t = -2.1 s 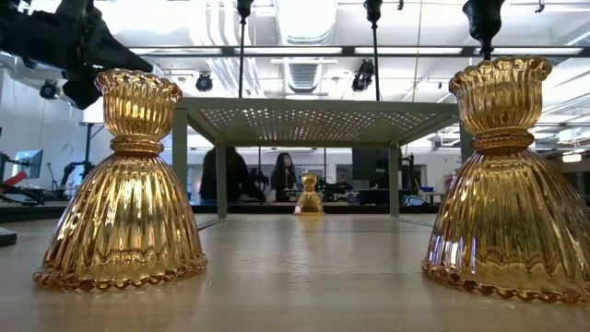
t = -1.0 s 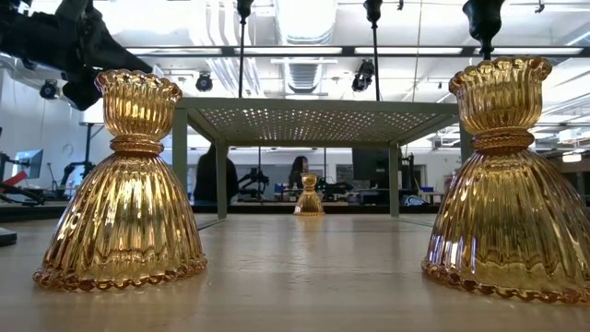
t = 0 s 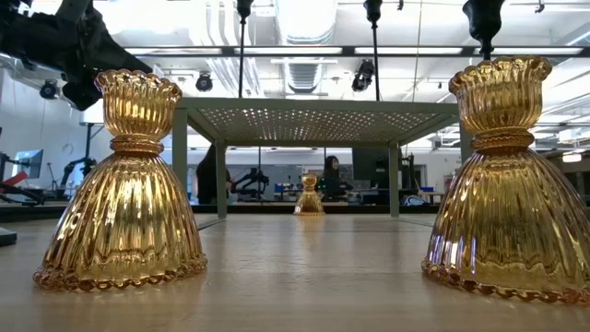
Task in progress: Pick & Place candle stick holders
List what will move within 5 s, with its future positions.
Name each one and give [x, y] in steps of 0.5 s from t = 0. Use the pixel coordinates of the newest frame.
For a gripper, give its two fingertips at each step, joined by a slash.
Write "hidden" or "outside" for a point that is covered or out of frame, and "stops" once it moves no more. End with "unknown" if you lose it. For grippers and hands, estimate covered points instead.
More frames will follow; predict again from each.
black metal candlestick holder: hidden hidden hidden [342, 34] [334, 48] [334, 55] [344, 51] [344, 57] [346, 64] [344, 68] [343, 70]
robot's right gripper: outside outside outside [327, 1]/[328, 1] [324, 35]/[324, 36] [326, 52]/[326, 53] [341, 39]/[341, 39] [341, 49]/[341, 49] [344, 57]/[344, 57] [341, 68]/[341, 68] [341, 68]/[341, 69]

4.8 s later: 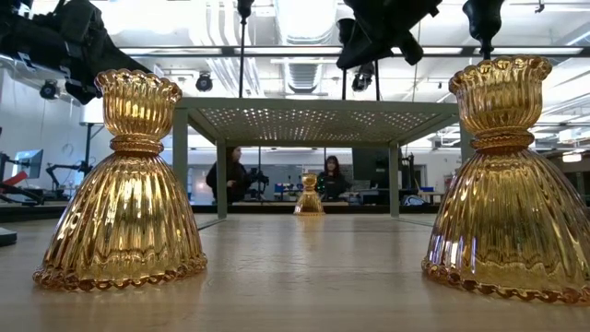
robot's left gripper: [152, 93]/[155, 83] [152, 93]/[155, 83] [152, 93]/[155, 83] [152, 93]/[155, 83] [146, 71]/[133, 51] [91, 95]/[65, 67] [21, 147]/outside outside outside outside outside
robot's right gripper: [341, 68]/[341, 68] [340, 69]/[343, 70] [341, 68]/[350, 73] [362, 45]/[371, 55] [419, 26]/[421, 34] [424, 28]/[426, 32] [425, 29]/[426, 33] [428, 42]/[429, 45] [456, 51]/[457, 53] stops

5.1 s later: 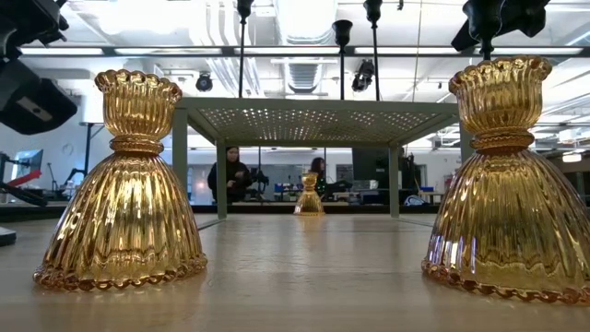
black metal candlestick holder: [6, 237] [7, 214] [90, 6] [222, 23] [273, 44] [277, 52] [264, 39] [261, 35] [275, 47] [281, 60] [285, 66]
robot's left gripper: outside [18, 75]/[14, 73] outside outside [274, 17]/[275, 16] [283, 36]/[283, 35] outside [265, 4]/[266, 3] [277, 22]/[278, 21] [280, 46]/[281, 46] [283, 57]/[284, 57]

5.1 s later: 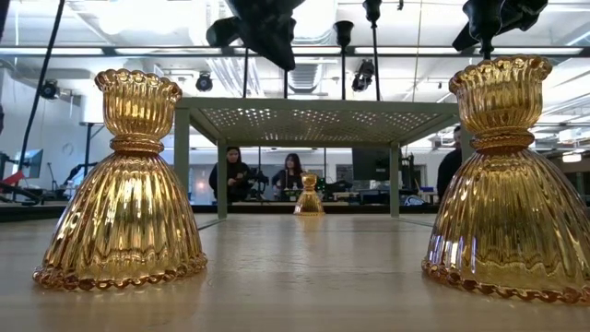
robot's left gripper: [287, 68]/[288, 67] [290, 68]/[291, 67] [289, 68]/[292, 67] [287, 70]/[290, 69] [282, 71]/[295, 65] [282, 54]/[296, 44] outside outside outside [157, 12]/outside [156, 14]/[159, 2]
robot's right gripper: [454, 49]/[455, 49] [455, 50]/[456, 50] [456, 53]/[457, 53] [456, 53]/[457, 53] [456, 53]/[456, 53] [455, 52]/[456, 53] [456, 53]/[457, 54] [539, 63]/[536, 65] [566, 70]/[560, 74] [541, 63]/[522, 81] [537, 75]/[518, 90]

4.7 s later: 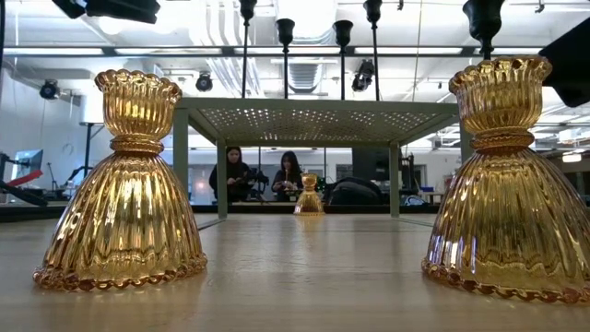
black metal candlestick holder: [490, 122] [490, 122] [491, 119] [477, 104] [404, 44] [388, 22] [411, 25] [434, 28] [434, 42] [417, 62] [387, 72]
robot's right gripper: [538, 61]/[519, 80] [524, 78]/[509, 91] [485, 79]/[477, 88] [470, 46]/[470, 47] outside outside outside outside [435, 9]/[435, 9] [412, 41]/[412, 41] [382, 64]/[382, 64]

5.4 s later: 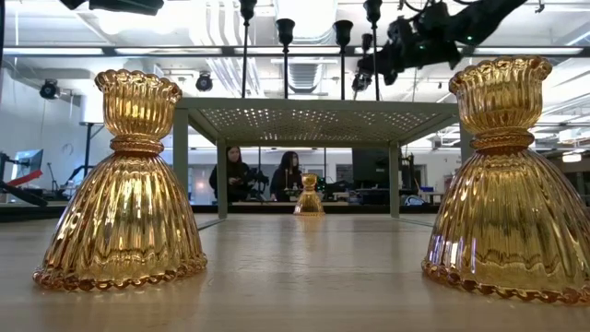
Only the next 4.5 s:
black metal candlestick holder: [360, 77] [345, 83] [333, 80] [326, 77] [320, 74] [314, 68] [314, 67] [310, 65] [310, 69] [311, 73]
robot's right gripper: [357, 63]/[357, 63] [342, 74]/[341, 75] [334, 50]/[334, 50] [323, 61]/[323, 61] [320, 52]/[320, 52] [317, 48]/[316, 48] [315, 47]/[315, 47] [311, 45]/[311, 46] [313, 62]/[313, 62] [309, 63]/[309, 63]

